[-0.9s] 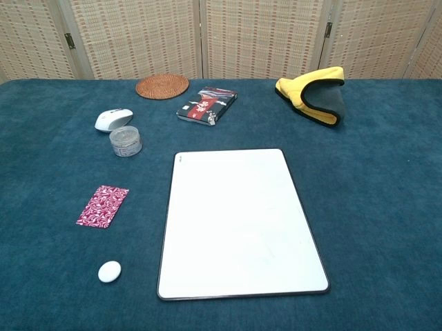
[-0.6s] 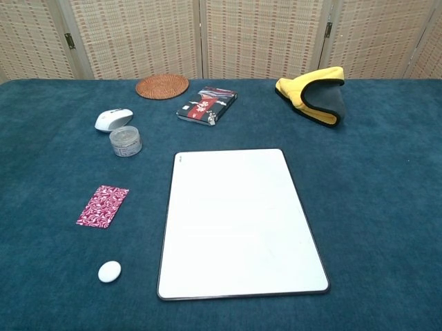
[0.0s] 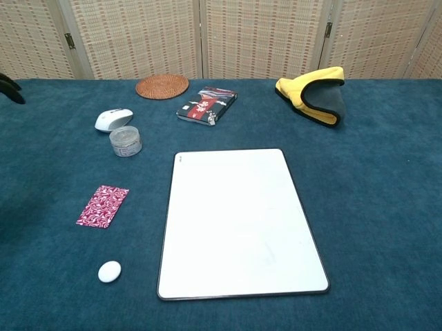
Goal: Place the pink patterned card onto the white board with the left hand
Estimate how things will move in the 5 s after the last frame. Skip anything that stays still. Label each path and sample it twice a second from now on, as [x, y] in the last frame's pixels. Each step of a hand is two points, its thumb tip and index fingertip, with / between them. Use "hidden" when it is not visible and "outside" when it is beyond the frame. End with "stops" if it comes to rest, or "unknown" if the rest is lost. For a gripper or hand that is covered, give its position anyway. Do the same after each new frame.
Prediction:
pink patterned card: [103, 206] [103, 206] [103, 206] [103, 206] [103, 207] [101, 205] [116, 194] [189, 187] [216, 197] stops
left robot hand: [0, 159]/[23, 101] [62, 192]/[107, 135] [79, 223]/[123, 172] [82, 227]/[120, 181] [83, 230]/[119, 187] [87, 227]/[117, 190] [100, 216]/[133, 178] [171, 208]/[207, 172] [183, 207]/[223, 166] [145, 219]/[182, 185] [102, 261]/[142, 230]

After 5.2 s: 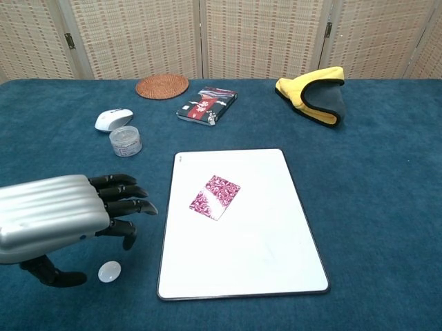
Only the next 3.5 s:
round white magnet: [109, 272] [109, 272] [109, 272] [108, 274] [112, 268] [136, 227] [190, 195] [221, 191]
left robot hand: [84, 278]/[126, 248] [87, 283]/[124, 254] [92, 285]/[121, 261] [96, 283]/[119, 264] [102, 276]/[123, 259] [125, 236]/[145, 219] [181, 203]/[197, 187] [214, 198]/[227, 183]

